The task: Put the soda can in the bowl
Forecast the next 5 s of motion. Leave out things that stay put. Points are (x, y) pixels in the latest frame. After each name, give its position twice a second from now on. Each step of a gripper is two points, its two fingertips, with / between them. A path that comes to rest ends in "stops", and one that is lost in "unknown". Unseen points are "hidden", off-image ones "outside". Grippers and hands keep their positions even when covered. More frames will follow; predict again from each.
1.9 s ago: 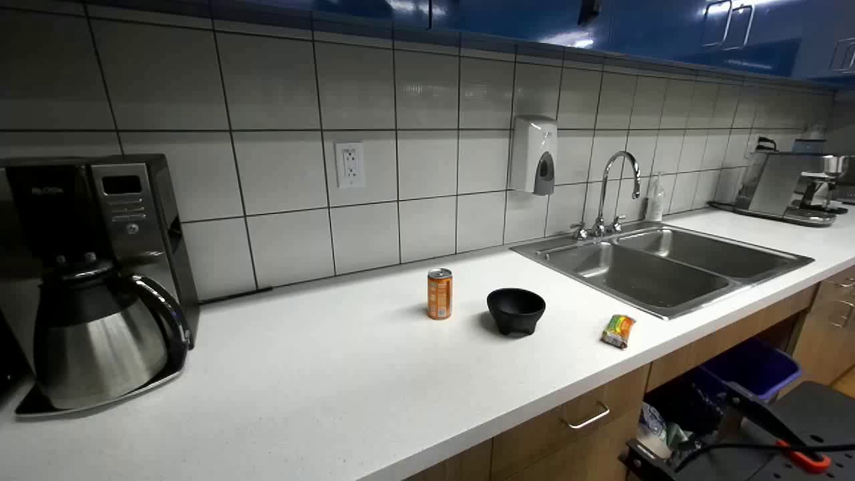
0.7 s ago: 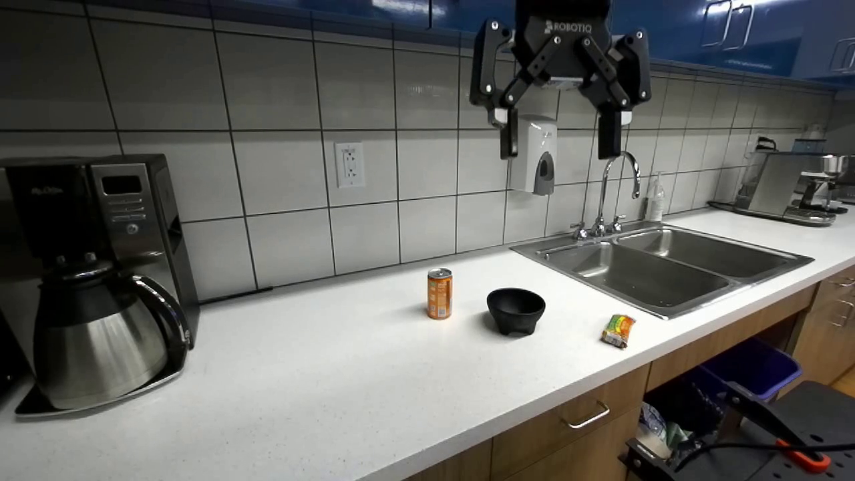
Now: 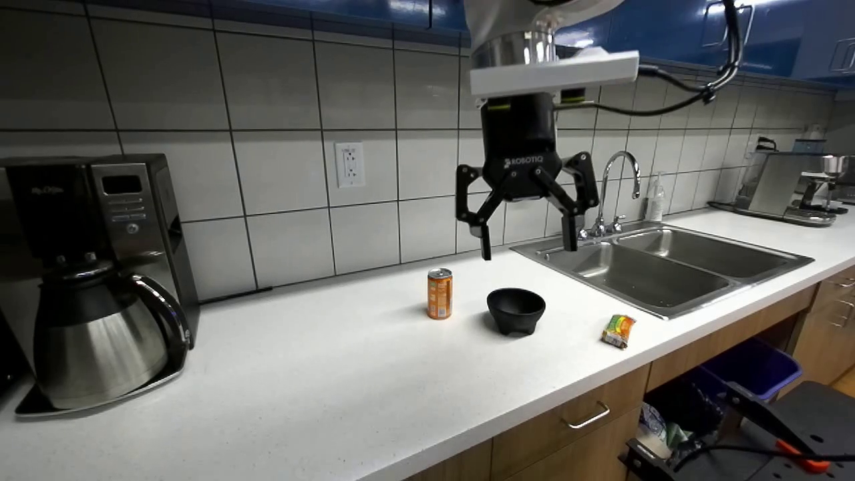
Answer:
gripper: (565, 249)/(490, 258) (531, 271)/(468, 281) (510, 276)/(457, 285) (493, 280)/(446, 286) (474, 279)/(431, 284) (470, 278)/(429, 283) (460, 280)/(421, 284) stops

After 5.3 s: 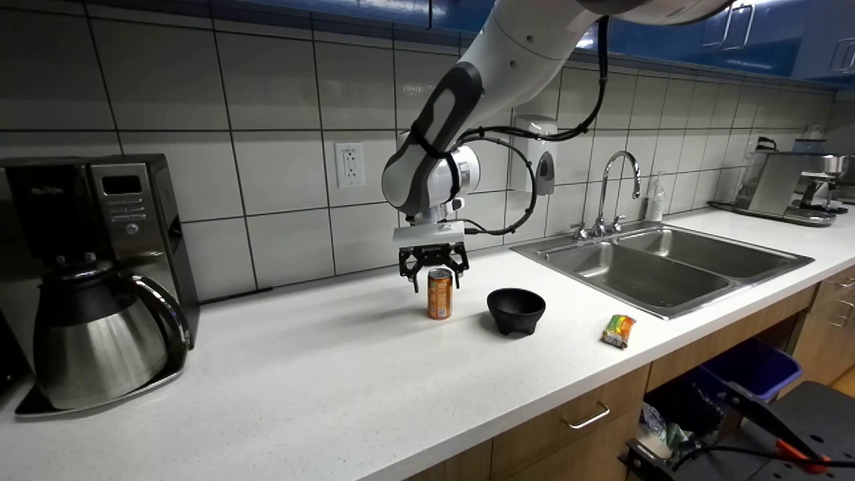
orange soda can: (440, 294) (439, 294) (437, 294) (437, 289) (439, 270) (457, 258) (479, 258) (496, 260) (504, 269) (506, 278) (508, 287)
gripper: (457, 286)/(419, 291) (455, 285)/(418, 290) (450, 290)/(424, 293) (451, 287)/(426, 290) (452, 267)/(427, 268) (472, 255)/(447, 256) (494, 257)/(467, 258) (511, 258)/(483, 260) (520, 265)/(492, 268) (522, 280)/(494, 284) (523, 283)/(495, 287)

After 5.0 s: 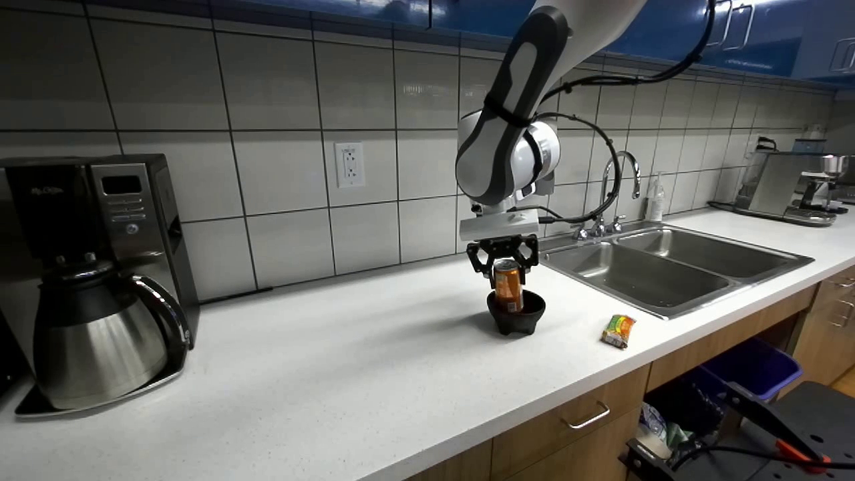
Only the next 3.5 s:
gripper: (523, 283)/(495, 287) (523, 288)/(496, 292) (524, 289)/(497, 293) (529, 282)/(490, 287) (523, 271)/(483, 275) (517, 261)/(476, 261) (536, 262)/(491, 261) (560, 261)/(510, 260)

